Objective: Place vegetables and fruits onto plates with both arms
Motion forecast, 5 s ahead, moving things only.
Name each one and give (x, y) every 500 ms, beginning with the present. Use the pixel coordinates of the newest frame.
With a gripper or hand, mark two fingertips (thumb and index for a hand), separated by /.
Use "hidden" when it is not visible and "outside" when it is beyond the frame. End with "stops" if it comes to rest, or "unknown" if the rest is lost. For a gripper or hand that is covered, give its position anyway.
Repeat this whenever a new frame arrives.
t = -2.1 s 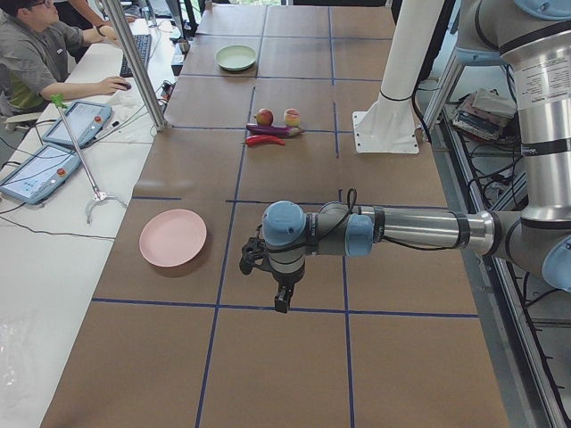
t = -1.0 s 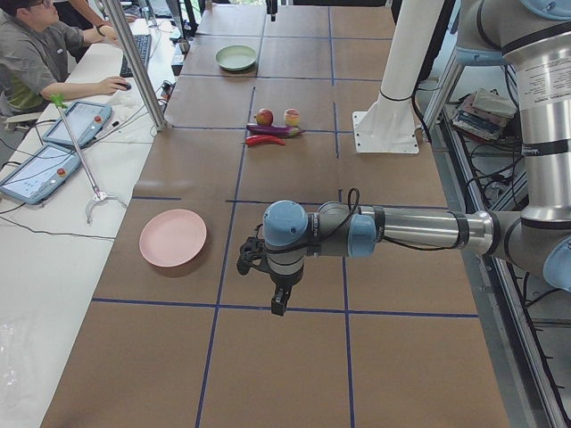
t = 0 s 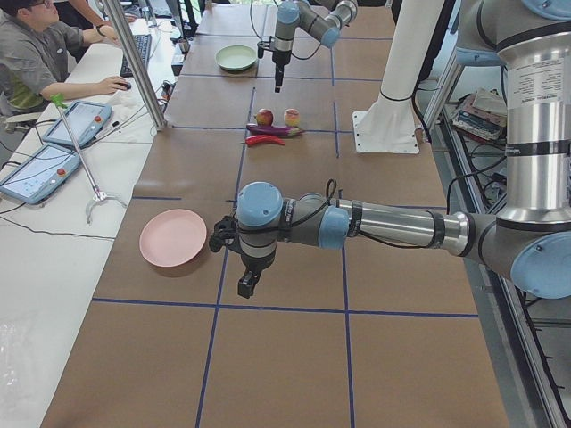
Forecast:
yellow-pink peach: (292, 117) (292, 117) (292, 117) (285, 112) (267, 91) (244, 61) (238, 53) (238, 51) (245, 52) stops
robot's left gripper: (249, 293)/(264, 264) (249, 293)/(264, 264) (249, 293)/(264, 264) (250, 294)/(265, 265) (250, 293)/(265, 264) (250, 293)/(265, 264) (250, 293)/(265, 264) (250, 293)/(265, 264) (248, 290)/(263, 262) (237, 248)/(249, 223) (251, 187)/(260, 167)
robot's right gripper: (276, 92)/(275, 81) (281, 119)/(281, 105) (287, 127)/(286, 112) (285, 124)/(284, 112) (262, 102)/(262, 91) (239, 67)/(236, 57) (231, 58)/(227, 49) (239, 57)/(235, 48) (242, 58)/(237, 48) (238, 44)/(234, 35) (250, 23)/(248, 14)

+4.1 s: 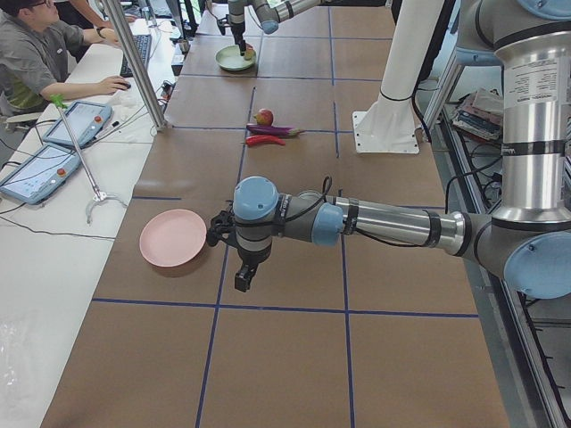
purple eggplant: (273, 130) (273, 130) (273, 130) (273, 130) (273, 130) (273, 130) (268, 129) (261, 127) (234, 140) (199, 164) (187, 193)
hand on the left: (115, 42)/(121, 43) (115, 42)/(121, 43) (115, 42)/(121, 43) (115, 42)/(121, 43) (115, 42)/(121, 43) (115, 42)/(121, 43) (116, 47)/(122, 47) (118, 56)/(124, 54) (118, 59)/(125, 57) (118, 59)/(124, 57) (117, 52)/(123, 51)
robot's left gripper: (246, 287)/(260, 258) (238, 232)/(249, 208) (256, 175)/(263, 156) (273, 146)/(274, 130) (280, 137)/(279, 123) (286, 140)/(285, 128) (286, 140)/(286, 133) (283, 131)/(282, 126) (251, 145)/(249, 140) (207, 180)/(206, 175) (181, 236)/(182, 230)
robot's right gripper: (241, 58)/(236, 47) (238, 38)/(235, 29) (257, 19)/(254, 10) (279, 10)/(277, 1) stops

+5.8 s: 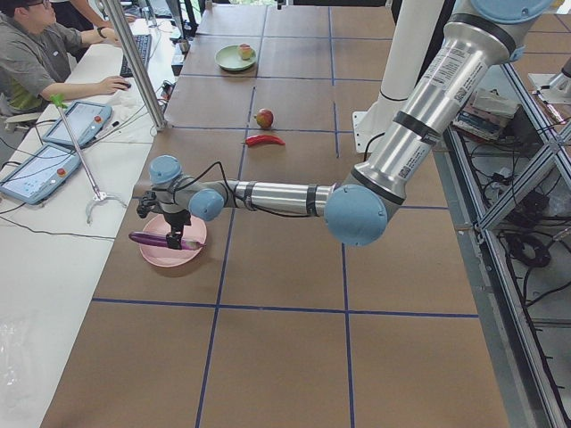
red pomegranate: (264, 118) (264, 118) (264, 118) (264, 118) (264, 118) (264, 118) (262, 115) (255, 106) (246, 89) (234, 61) (234, 56)
hand on the right: (126, 88)/(130, 84) (126, 88)/(130, 83) (126, 88)/(130, 83) (126, 87)/(130, 83) (126, 87)/(130, 83) (126, 87)/(130, 83) (125, 86)/(129, 82) (121, 82)/(126, 78) (119, 79)/(124, 74) (120, 79)/(126, 75) (125, 87)/(130, 82)
robot's left gripper: (179, 249)/(188, 228) (184, 244)/(194, 220) (211, 234)/(220, 209) (215, 231)/(223, 207) stops
robot's right gripper: (279, 12)/(276, 4) (271, 28)/(266, 21) (267, 59)/(263, 50) (261, 95)/(260, 84) (263, 116)/(264, 103) (265, 123)/(266, 110) (263, 129)/(264, 115) (263, 127)/(263, 116) (246, 102)/(245, 92) (236, 68)/(231, 59) (236, 66)/(231, 59)

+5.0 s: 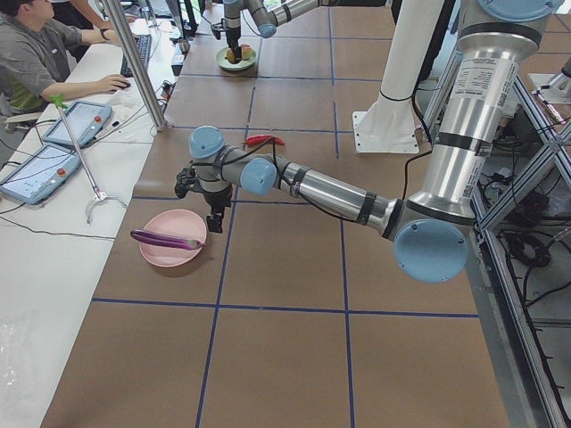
red chili pepper: (264, 140) (264, 140) (264, 140) (264, 140) (264, 140) (263, 140) (255, 141) (248, 143) (231, 155) (199, 190) (184, 219)
robot's left gripper: (219, 232)/(227, 208) (220, 230)/(228, 207) (227, 216)/(236, 195) (249, 181)/(252, 163) (262, 153)/(261, 138) (264, 144)/(261, 131) (265, 146)/(262, 136) (262, 143)/(261, 139) (237, 153)/(237, 150) (199, 195)/(200, 191) (179, 233)/(181, 228)
robot's right gripper: (236, 66)/(231, 59) (235, 64)/(229, 55) (233, 39)/(230, 30) (252, 18)/(248, 10) (278, 11)/(276, 4) (284, 10)/(283, 3) stops

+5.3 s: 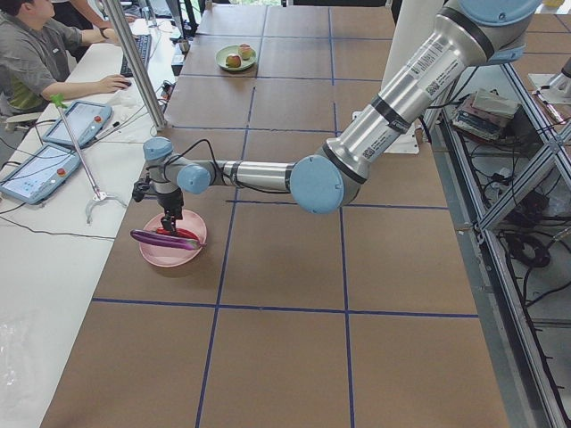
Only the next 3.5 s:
robot's left gripper: (175, 234)/(179, 223) (169, 254)/(181, 230) (180, 280)/(194, 252) (232, 306)/(243, 274) (276, 330)/(283, 296) (276, 329)/(283, 296) (274, 325)/(282, 292) (274, 324)/(281, 291)

